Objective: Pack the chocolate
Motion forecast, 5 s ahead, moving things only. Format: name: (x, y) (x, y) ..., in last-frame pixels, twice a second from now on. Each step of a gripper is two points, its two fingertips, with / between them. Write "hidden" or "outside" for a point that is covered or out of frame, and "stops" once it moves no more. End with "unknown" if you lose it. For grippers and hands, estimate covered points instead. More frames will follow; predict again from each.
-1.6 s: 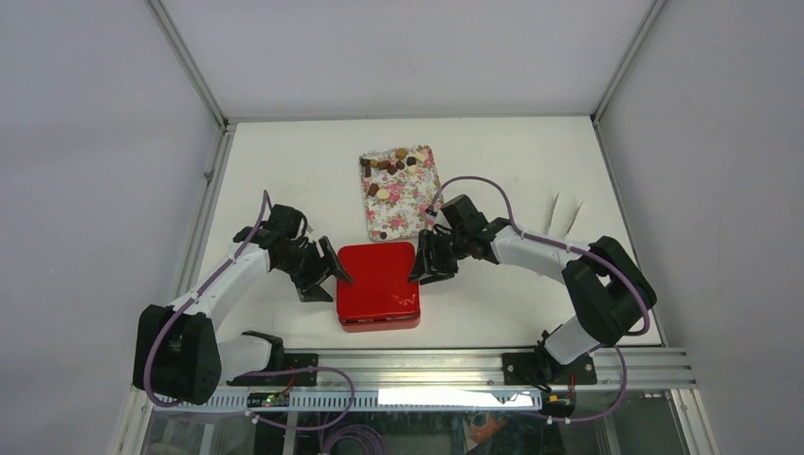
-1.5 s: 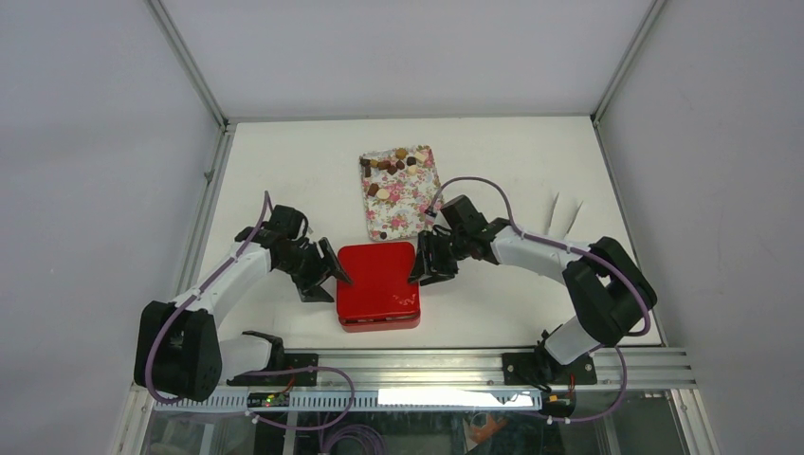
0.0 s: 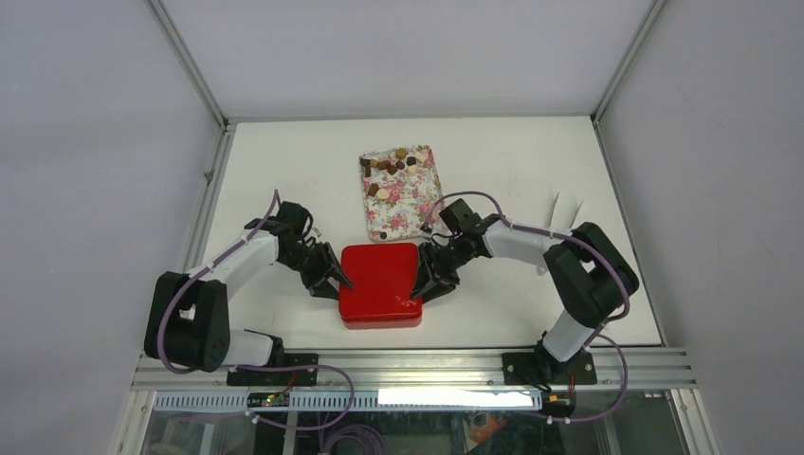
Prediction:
robot's left gripper: (343, 296)/(353, 287) (346, 288)/(355, 281) (350, 287)/(357, 280) (351, 286)/(358, 280) (352, 285)/(358, 279) (352, 286)/(357, 281) (351, 287)/(357, 282) (350, 288)/(357, 283) (340, 286)/(358, 272) (333, 258)/(351, 245) (341, 253)/(355, 242)
robot's right gripper: (411, 298)/(419, 301) (410, 296)/(424, 298) (419, 310)/(433, 303) (419, 316)/(434, 303) (424, 308)/(432, 300) (429, 294)/(454, 283) (424, 272)/(441, 277) (420, 272)/(429, 274) (421, 270)/(425, 272) stops

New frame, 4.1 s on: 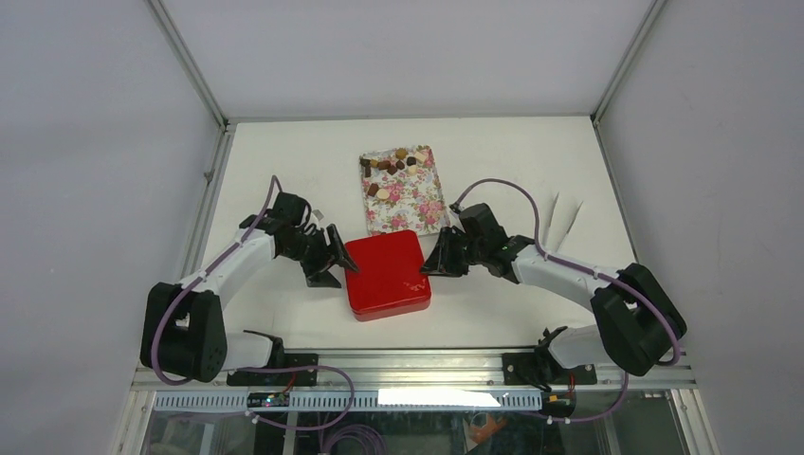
robot's left gripper: (340, 284)/(358, 270) (334, 256)/(352, 243) (341, 252)/(354, 242) (343, 250)/(352, 243) (345, 250)/(352, 244) (343, 257)/(360, 244) (345, 256)/(358, 245) (343, 258)/(361, 244) (335, 262)/(359, 244) (336, 246)/(354, 236) (349, 252)/(364, 240)

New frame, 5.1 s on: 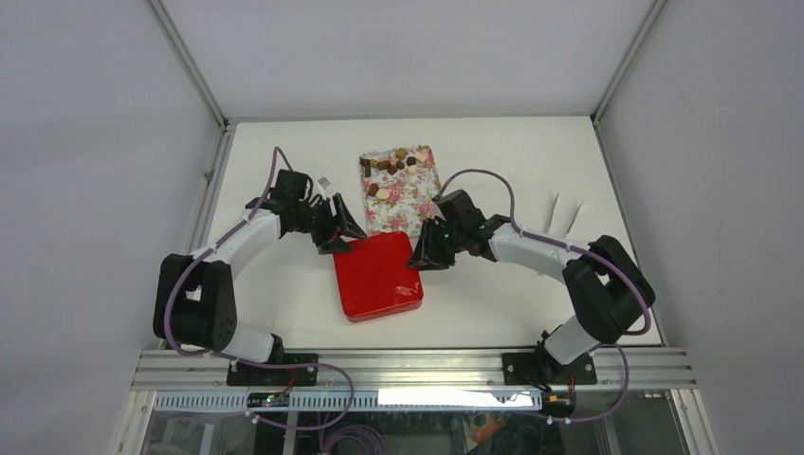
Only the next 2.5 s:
robot's right gripper: (410, 265)/(417, 267) (411, 251)/(427, 251) (403, 242)/(403, 242) (400, 235)/(400, 235) (397, 224)/(397, 224) (399, 239)/(399, 239)

